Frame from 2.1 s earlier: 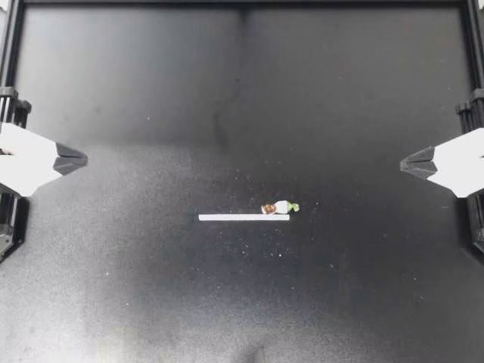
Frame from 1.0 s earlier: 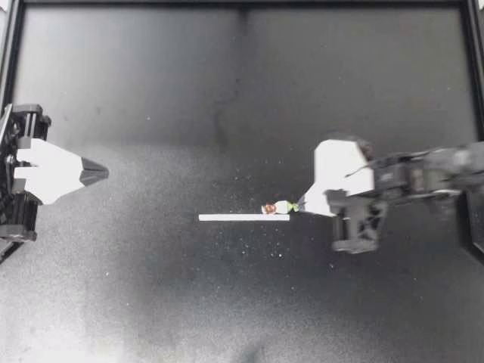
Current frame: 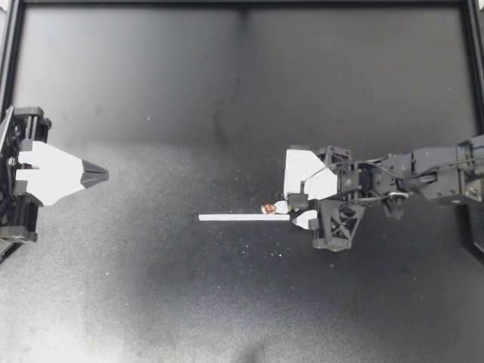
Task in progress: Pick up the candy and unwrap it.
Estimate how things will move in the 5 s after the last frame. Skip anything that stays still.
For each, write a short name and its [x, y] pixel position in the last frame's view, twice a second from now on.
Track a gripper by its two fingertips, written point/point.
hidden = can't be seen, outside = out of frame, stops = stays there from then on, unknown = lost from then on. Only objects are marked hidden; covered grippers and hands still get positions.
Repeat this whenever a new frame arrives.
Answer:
green, white and brown candy wrapper: [281, 207] [281, 207] [273, 204] [260, 196] [247, 188] [234, 180] [232, 189] [232, 191] [231, 189] [233, 188] [236, 189]
robot's left gripper: [99, 173]/[99, 176] [99, 173]/[99, 176] [99, 176]/[99, 179] [123, 181]/[122, 188] [162, 169]/[160, 202] [195, 159]/[193, 213] [212, 161]/[211, 213] [213, 185]/[212, 188] [200, 187]/[200, 187] [209, 187]/[209, 187] [207, 188]/[207, 188]
robot's right gripper: [299, 224]/[300, 190] [298, 215]/[302, 187] [297, 205]/[297, 202] [283, 195]/[283, 195] [264, 184]/[264, 184] [256, 181]/[256, 181] [254, 189]/[254, 189] [254, 191]/[254, 191] [262, 190]/[262, 190] [253, 187]/[253, 187] [263, 191]/[263, 191]

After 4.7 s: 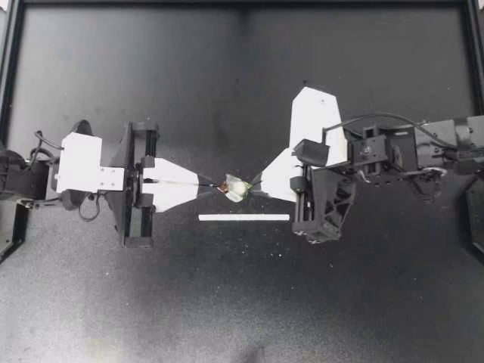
green, white and brown candy wrapper: [235, 188] [236, 190] [236, 191] [235, 191] [236, 191] [234, 193] [233, 196] [232, 196] [229, 197] [226, 199] [226, 194]
round white candy: [239, 188] hidden hidden hidden hidden hidden hidden hidden hidden [236, 265] [240, 295]
robot's left gripper: [210, 187]/[210, 187] [207, 188]/[207, 188] [206, 190]/[206, 190] [207, 190]/[207, 190] [208, 189]/[208, 189] [208, 190]/[208, 190] [206, 191]/[206, 191] [210, 165]/[208, 218] [228, 169]/[228, 216] [232, 154]/[238, 196] [222, 159]/[228, 200]
robot's right gripper: [255, 187]/[255, 187] [262, 193]/[262, 192] [261, 214]/[264, 169] [244, 204]/[246, 157] [236, 209]/[238, 163] [236, 193]/[237, 181] [238, 188]/[238, 185] [236, 186]/[237, 184] [234, 189]/[234, 186] [235, 204]/[235, 201] [238, 187]/[238, 184]

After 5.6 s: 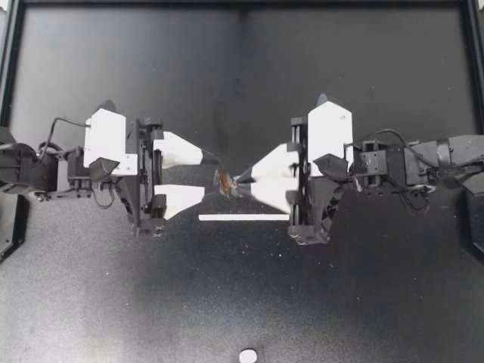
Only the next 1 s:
green, white and brown candy wrapper: [228, 185] [231, 216] [231, 222]
robot's left gripper: [212, 158]/[215, 195] [207, 166]/[207, 185] [172, 159]/[172, 179]
robot's right gripper: [241, 193]/[242, 176] [254, 206]/[257, 163] [286, 186]/[286, 159]

